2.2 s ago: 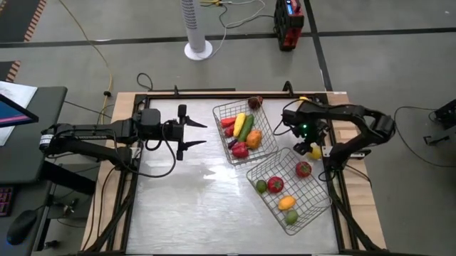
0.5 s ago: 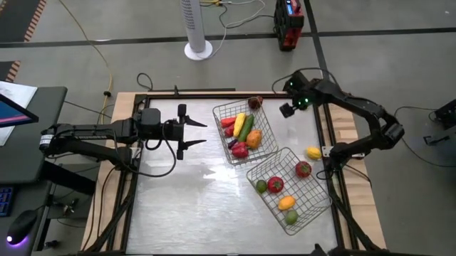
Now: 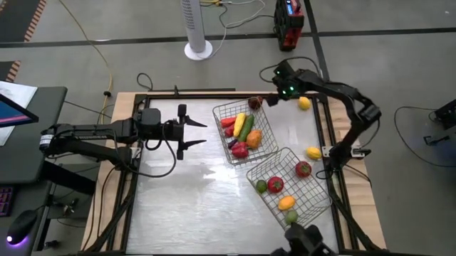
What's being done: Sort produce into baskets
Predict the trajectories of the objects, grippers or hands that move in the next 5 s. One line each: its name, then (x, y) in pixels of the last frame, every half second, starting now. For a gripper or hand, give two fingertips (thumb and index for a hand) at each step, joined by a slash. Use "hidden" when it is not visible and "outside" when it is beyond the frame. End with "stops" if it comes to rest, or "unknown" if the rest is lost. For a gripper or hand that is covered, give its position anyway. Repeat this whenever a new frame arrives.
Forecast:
robot's left gripper: (207, 127)/(207, 139) (202, 115)/(204, 127) (185, 114)/(187, 126) stops
robot's right gripper: (267, 103)/(279, 98) (252, 96)/(265, 93) (254, 94)/(268, 93) (255, 97)/(268, 96) (251, 101)/(264, 99) (244, 99)/(257, 98) (247, 103)/(259, 102) (248, 103)/(261, 101) (245, 103)/(256, 94) (247, 106)/(256, 94) (243, 107)/(252, 96)

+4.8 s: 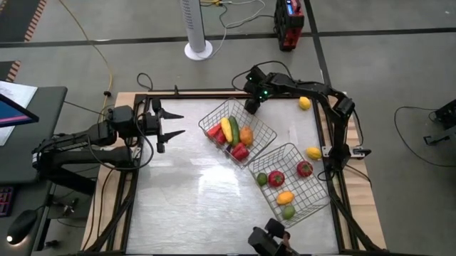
dark red apple: (252, 105) (252, 105) (252, 105) hidden (256, 107) (259, 110) (260, 112) (262, 113) (262, 113) hidden (284, 178)
wire vegetable basket: (237, 134) (235, 135) (234, 136) (231, 138) (225, 141) stops
human hand: (280, 249)/(286, 234) (285, 247)/(294, 231) (281, 249)/(289, 229) (274, 253)/(278, 230) (271, 252)/(276, 231) (274, 253)/(280, 231) (279, 254)/(286, 235) (285, 255)/(294, 245) (287, 255)/(296, 251) outside outside
robot's right gripper: (247, 108)/(255, 96) (249, 107)/(258, 95) (255, 104)/(262, 90) (247, 105)/(252, 90) (243, 109)/(248, 95) (247, 112)/(252, 97) (249, 112)/(256, 98) (256, 117)/(265, 106) (257, 122)/(266, 112) (262, 110)/(271, 101) (272, 153)/(280, 141)

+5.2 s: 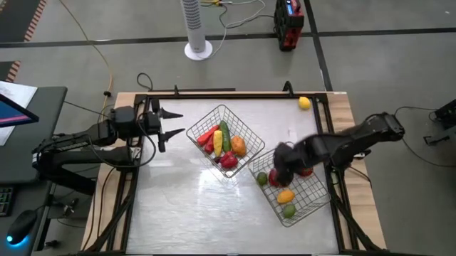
robot's right gripper: (279, 174)/(288, 161) (292, 174)/(305, 161) (299, 147)/(314, 137) (292, 113)/(308, 106) (293, 106)/(307, 100) (293, 104)/(306, 99) (296, 102)/(308, 97) (297, 106)/(308, 100) (296, 108)/(305, 104) (297, 106)/(308, 101) (294, 109)/(309, 106)

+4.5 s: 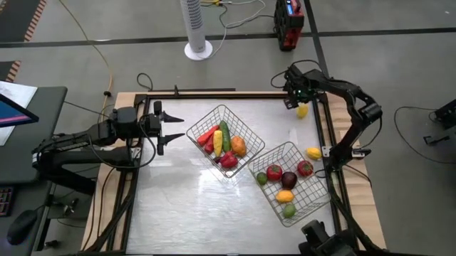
yellow lemon: (302, 110) (302, 111) (301, 112) (300, 112) (297, 114) (289, 114) hidden hidden (283, 162) stops
robot's right gripper: (297, 106)/(308, 101) (294, 109)/(309, 106) (295, 112)/(309, 109) (294, 113)/(307, 111) (293, 116)/(305, 113) (283, 117)/(294, 111) (279, 136)/(287, 126) (283, 164)/(292, 152) (300, 163)/(312, 149) (308, 145)/(323, 140) (314, 147)/(329, 143)

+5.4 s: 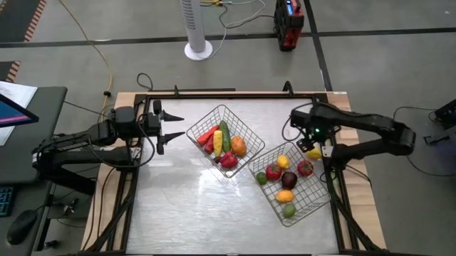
yellow lemon: (313, 153) (313, 153) (314, 153) (315, 152) (312, 145) (303, 140) (294, 142) (284, 162) (285, 166) stops
robot's right gripper: (313, 147)/(326, 140) (310, 148)/(320, 138) (309, 154)/(321, 145) (311, 156)/(321, 148) (311, 152)/(318, 147) (301, 137)/(309, 132) (289, 146)/(296, 140) (284, 161)/(291, 152) (296, 156)/(307, 146) (305, 158)/(318, 152) (302, 163)/(319, 159)

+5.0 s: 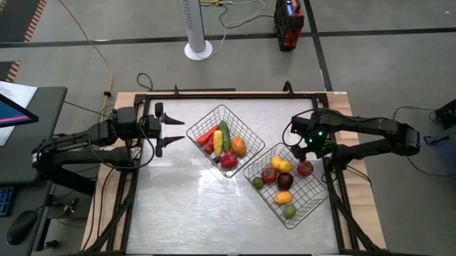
dark red apple: (285, 181) (281, 184) (276, 187) (274, 188) stops
yellow lemon: (277, 163) (271, 166) (265, 169) (262, 171) stops
yellow lemon: (284, 166) (279, 169) (274, 172) stops
red tomato: (305, 168) (306, 169) (307, 170) (304, 165) (299, 156) (285, 152) (278, 164) (281, 202) (279, 207) (278, 213) (276, 217)
wire fruit basket: (286, 186) (281, 189) (277, 193) stops
robot's left gripper: (185, 124)/(185, 136) (185, 124)/(185, 136) (185, 125)/(185, 137) (185, 125)/(185, 137) (185, 123)/(185, 135) (185, 123)/(185, 135) (185, 120)/(185, 132) (187, 123)/(187, 135) (173, 123)/(174, 134) (170, 126)/(171, 134) (177, 131)/(177, 138)
robot's right gripper: (302, 163)/(319, 159) (294, 168)/(311, 164) (301, 170)/(318, 163) (300, 174)/(316, 168) (296, 164)/(310, 159) (280, 156)/(290, 149) (273, 169)/(282, 156) (278, 167)/(287, 152) (286, 155)/(294, 141) (294, 145)/(298, 134) (292, 142)/(297, 129)

